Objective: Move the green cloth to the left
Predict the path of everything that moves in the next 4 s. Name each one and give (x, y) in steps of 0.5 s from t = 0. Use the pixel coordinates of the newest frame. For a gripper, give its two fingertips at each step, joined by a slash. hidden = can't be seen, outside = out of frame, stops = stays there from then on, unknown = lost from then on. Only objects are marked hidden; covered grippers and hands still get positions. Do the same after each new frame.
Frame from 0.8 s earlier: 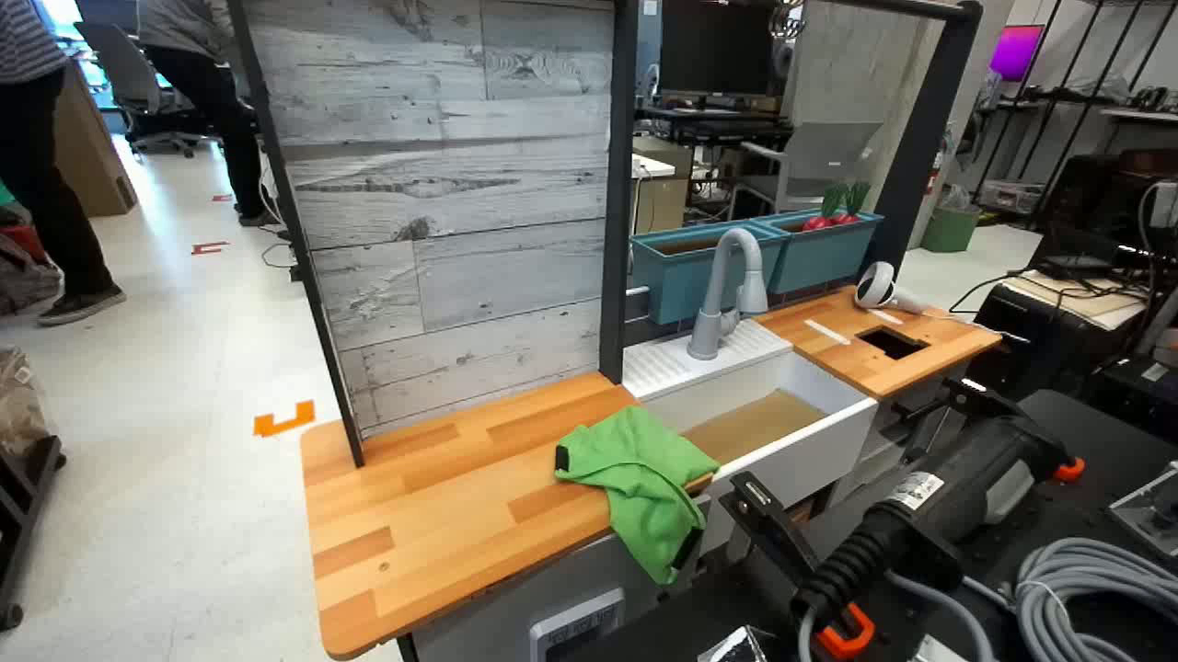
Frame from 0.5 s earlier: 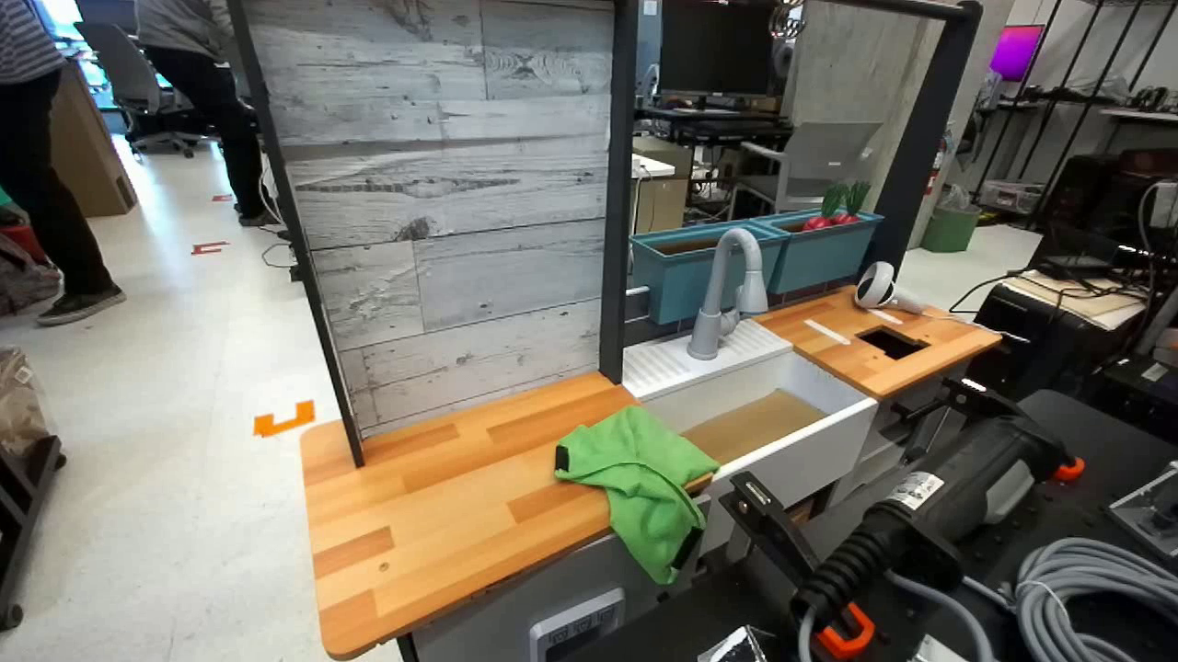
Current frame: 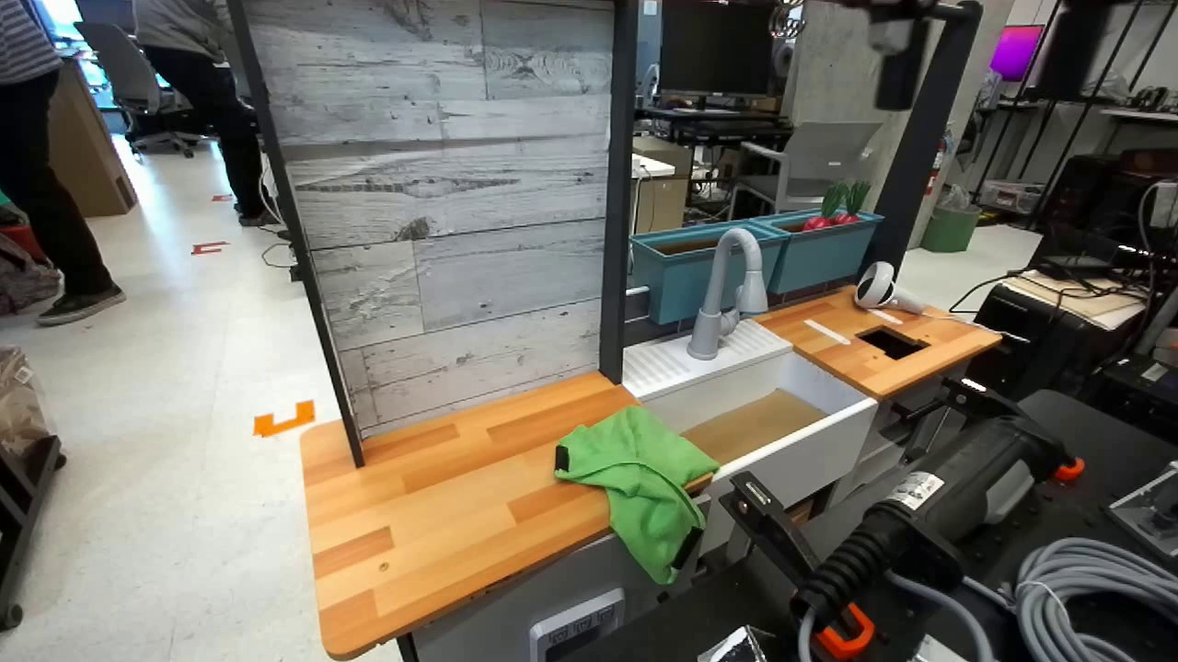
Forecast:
green cloth: (640, 485) (640, 485) (640, 485) (640, 485) (640, 485) (633, 484) (588, 495) (512, 516) (460, 530)
gripper: (1054, 91)/(903, 107) (827, 221)/(720, 216) (774, 324)/(685, 318) (753, 328)/(667, 319) (698, 424)/(619, 417) (672, 474)/(599, 468) (615, 488)/(541, 487) (532, 510)/(451, 516) (471, 526)/(383, 540)

